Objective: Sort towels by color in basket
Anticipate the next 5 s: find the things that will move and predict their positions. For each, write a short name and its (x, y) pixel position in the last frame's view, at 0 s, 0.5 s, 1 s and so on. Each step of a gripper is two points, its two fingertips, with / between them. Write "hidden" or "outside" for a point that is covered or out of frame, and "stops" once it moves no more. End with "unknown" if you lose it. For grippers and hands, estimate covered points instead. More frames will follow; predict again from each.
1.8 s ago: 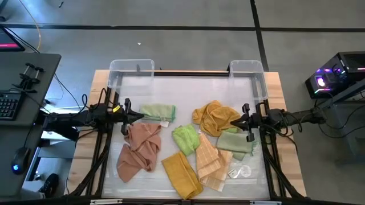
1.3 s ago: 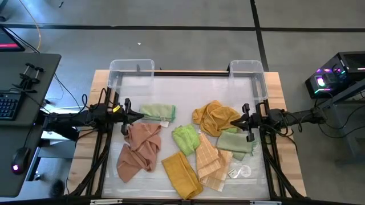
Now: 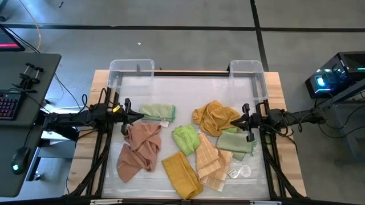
crumpled mustard towel: (216, 118) (216, 118) (216, 118) (216, 118) (216, 118) (214, 118) (205, 115) (173, 99) (170, 101) (170, 107) (171, 111)
robot's left gripper: (144, 116)/(144, 116) (144, 115)/(144, 115) (143, 114)/(143, 114) (142, 109)/(142, 109) (143, 110)/(143, 110) (142, 109)/(142, 109) (142, 114)/(142, 114) (147, 112)/(147, 115) (166, 109)/(166, 118) (176, 103)/(176, 112) (175, 105)/(175, 110)
robot's right gripper: (230, 123)/(230, 123) (230, 118)/(230, 117) (232, 115)/(232, 114) (237, 114)/(237, 113) (212, 108)/(214, 104) (211, 121)/(215, 114) (203, 117)/(203, 116) (178, 98)/(179, 98) (174, 100)/(175, 100) (172, 109)/(172, 109) (175, 112)/(175, 112)

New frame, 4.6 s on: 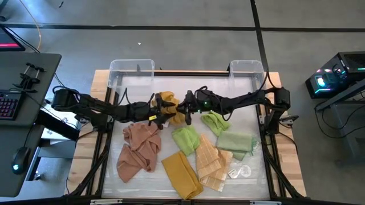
crumpled mustard towel: (170, 108) (171, 111) (171, 113) (169, 108) (141, 70) (134, 68) (133, 71) (133, 77) stops
robot's left gripper: (176, 104)/(176, 112) (175, 106)/(175, 111) (176, 109)/(176, 117) (175, 113)/(175, 114) (136, 67)/(137, 67) (127, 66)/(128, 67) (125, 69)/(130, 73) (123, 65)/(129, 70) (144, 71)/(148, 76) (157, 93)/(158, 99) (145, 88)/(148, 93)
robot's right gripper: (173, 110)/(173, 110) (175, 113)/(175, 113) (173, 120)/(173, 120) (179, 115)/(179, 110) (186, 112)/(188, 108) (186, 114)/(187, 110) (186, 114)/(187, 110) (186, 115)/(187, 110) (181, 121)/(182, 117) (169, 120)/(171, 112) (160, 119)/(161, 111)

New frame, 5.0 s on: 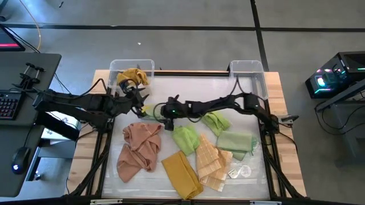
pale green towel with tag: (157, 113) (168, 111) (185, 108) (222, 84) (239, 75) (245, 83) (248, 90) stops
folded lime green towel: (216, 121) (216, 121) (216, 121) (216, 121) (216, 121) (216, 121) (216, 121) (216, 121) (213, 113) (209, 100) (204, 88)
robot's left gripper: (145, 88)/(148, 93) (143, 90)/(146, 95) (144, 97)/(147, 102) (156, 101)/(158, 106) stops
robot's right gripper: (160, 119)/(161, 111) (168, 113)/(168, 113) (195, 110)/(195, 109) (230, 90)/(231, 89) (249, 83)/(251, 82) (249, 81)/(256, 79) (217, 93)/(222, 88) (203, 122)/(205, 115) (212, 121)/(215, 116) (202, 118)/(202, 117) (207, 91)/(207, 90)

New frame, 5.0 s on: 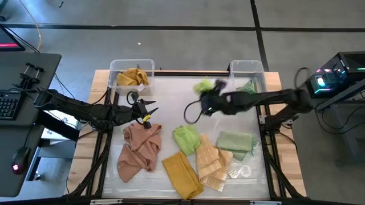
folded lime green towel: (204, 88) (224, 86) (244, 85) stops
dusty pink towel: (140, 150) (140, 150) (140, 150) (140, 150) (140, 150) (140, 150) (140, 150) (142, 147) (144, 142) (145, 138) (143, 93)
robot's left gripper: (156, 102)/(158, 107) (156, 102)/(158, 107) (156, 102)/(158, 107) (156, 102)/(158, 107) (156, 102)/(158, 107) (158, 109)/(159, 114) (144, 139)/(143, 144) (145, 137)/(143, 146) (150, 136)/(150, 139) (147, 122)/(147, 122) (135, 82)/(135, 82)
robot's right gripper: (207, 91)/(207, 90) (246, 76)/(247, 75) (248, 73)/(255, 70) (222, 84)/(229, 79) (189, 114)/(192, 106) (167, 123)/(168, 116) stops

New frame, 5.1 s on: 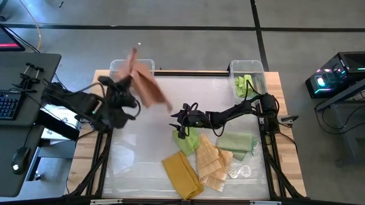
dusty pink towel: (143, 82) (126, 68) (111, 58) (129, 73) (126, 80) (126, 80) (126, 79) (125, 79) (126, 79) (128, 79) (129, 79)
robot's left gripper: (129, 74)/(129, 74) (94, 44)/(94, 44) (104, 27)/(104, 27) (121, 36)/(121, 36) (127, 59)/(128, 61) (118, 61)/(124, 66) (123, 72)/(128, 77) (129, 69)/(133, 73) (122, 77)/(126, 83) (113, 82)/(115, 88) (111, 80)/(111, 82)

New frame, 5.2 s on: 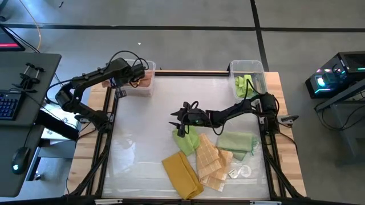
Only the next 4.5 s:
bright green towel: (186, 139) (186, 139) (186, 139) (186, 139) (186, 139) (186, 139) (186, 139) (186, 139) (188, 134) (191, 122)
robot's left gripper: (111, 81)/(111, 82) (131, 76)/(131, 76) (144, 75)/(145, 75) (133, 70)/(136, 73) (130, 76)/(130, 76) (136, 75)/(137, 76) (139, 70)/(141, 72) (157, 101)/(157, 104) (162, 113)/(162, 115) (165, 121)/(165, 124)
robot's right gripper: (169, 122)/(170, 115) (169, 122)/(170, 115) (169, 122)/(171, 115) (169, 122)/(171, 115) (169, 122)/(171, 115) (169, 122)/(171, 115) (169, 123)/(171, 115) (183, 134)/(183, 126) (187, 143)/(189, 136) (187, 130)/(187, 129)

